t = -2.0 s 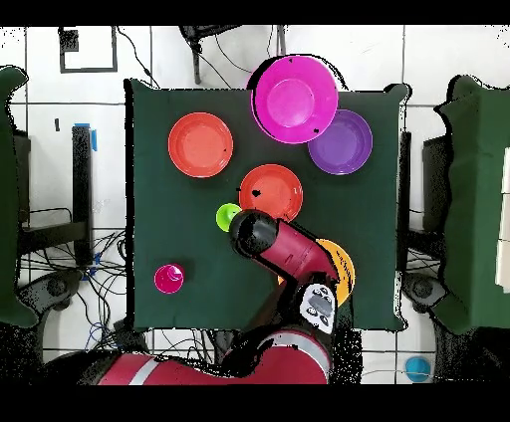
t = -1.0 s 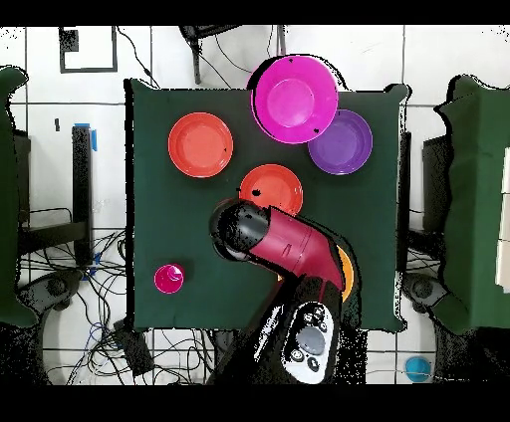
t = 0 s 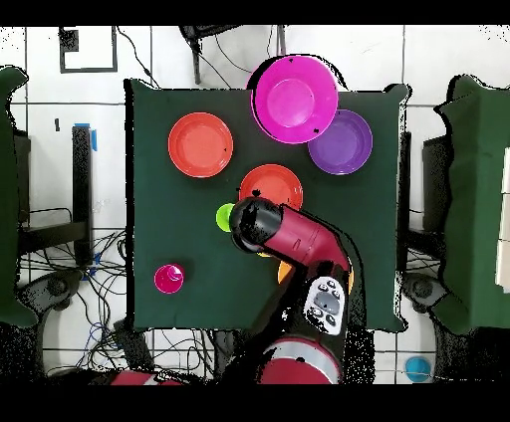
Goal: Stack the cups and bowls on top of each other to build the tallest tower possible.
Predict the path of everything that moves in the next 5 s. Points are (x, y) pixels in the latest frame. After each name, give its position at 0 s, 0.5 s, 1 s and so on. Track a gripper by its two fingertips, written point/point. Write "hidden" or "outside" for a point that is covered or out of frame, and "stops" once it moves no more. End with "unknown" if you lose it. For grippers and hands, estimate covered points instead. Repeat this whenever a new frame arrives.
gripper: (262, 224)/(274, 233) (259, 225)/(271, 234) (258, 225)/(270, 233) (256, 225)/(269, 234) (255, 227)/(267, 235) (252, 228)/(264, 236) (252, 228)/(264, 236) (252, 224)/(264, 232) (258, 224)/(258, 224) stops

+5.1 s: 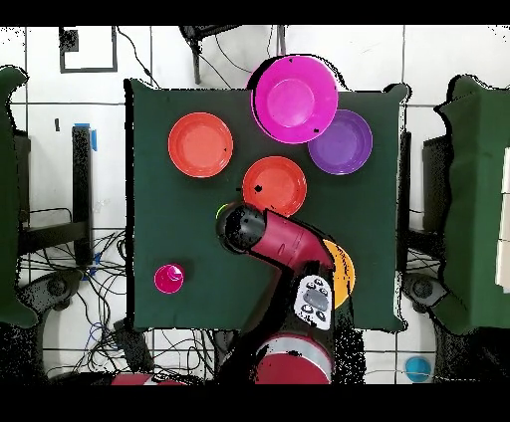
yellow cup: hidden hidden hidden (264, 219) (272, 186) (284, 144) (299, 112) (307, 91) (311, 80) (317, 78) (321, 79)
gripper: (255, 226)/(255, 226) (251, 230)/(251, 230) (251, 229)/(251, 229) (255, 203)/(255, 203) (262, 165)/(262, 165) (272, 127)/(272, 127) (286, 95)/(286, 95) (293, 76)/(293, 76) (296, 66)/(296, 66) (305, 64)/(305, 64) (309, 68)/(309, 68)

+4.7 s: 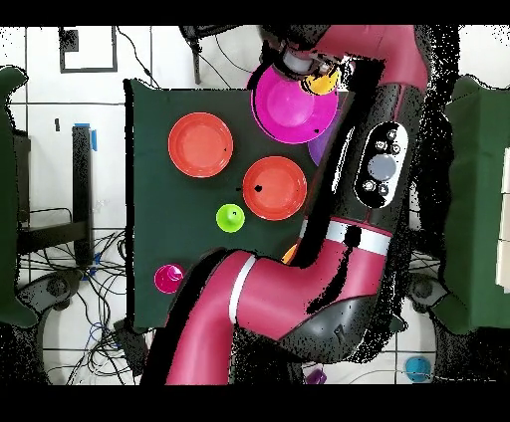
yellow cup: (320, 77) (322, 80) (320, 81) (317, 80) (315, 78) (315, 78) (319, 80) (322, 83) (317, 84) (305, 90) (295, 104)
gripper: (307, 65)/(307, 65) (309, 69)/(309, 69) (306, 73)/(306, 73) (307, 70)/(307, 70) (303, 66)/(303, 66) (301, 66)/(301, 66) (306, 68)/(306, 68) (311, 69)/(311, 69) (308, 70)/(308, 70) (294, 75)/(294, 75) (281, 70)/(298, 75)

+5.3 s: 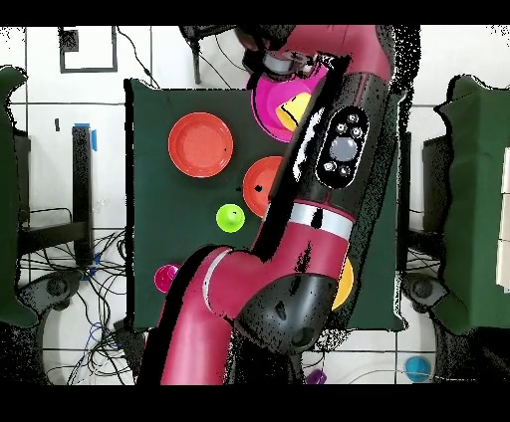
gripper: (285, 67)/(302, 73) (287, 65)/(304, 71) (287, 65)/(305, 71) (288, 69)/(305, 75) (274, 84)/(291, 90) (274, 88)/(291, 94) (280, 89)/(297, 94) (281, 89)/(298, 94) (282, 84)/(299, 89) (280, 90)/(297, 94) (281, 93)/(297, 97)

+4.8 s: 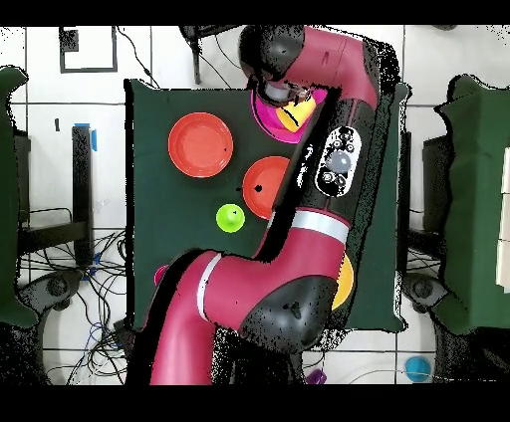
gripper: (280, 93)/(296, 97) (280, 91)/(296, 95) (280, 86)/(297, 89) (280, 90)/(298, 92) (296, 115)/(313, 116) (304, 138)/(321, 138) (298, 144)/(316, 144) (293, 140)/(311, 140) (287, 138)/(304, 136) (283, 128)/(301, 125) (279, 118)/(297, 115)

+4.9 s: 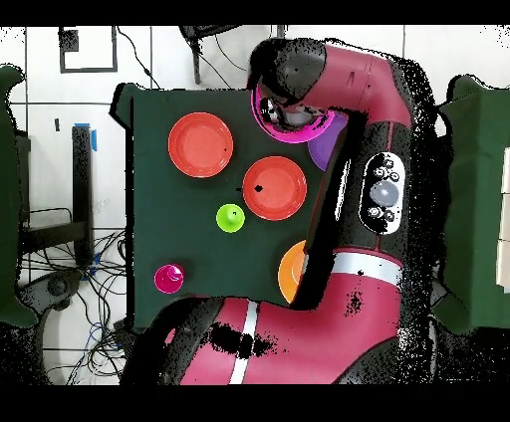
gripper: (280, 120)/(298, 117) (280, 113)/(298, 109) (280, 114)/(297, 111) (276, 120)/(293, 116) (275, 119)/(292, 116) (274, 119)/(291, 115) (274, 119)/(291, 116) (278, 119)/(294, 116) (279, 114)/(295, 110) (282, 114)/(298, 110) (291, 116)/(307, 112)

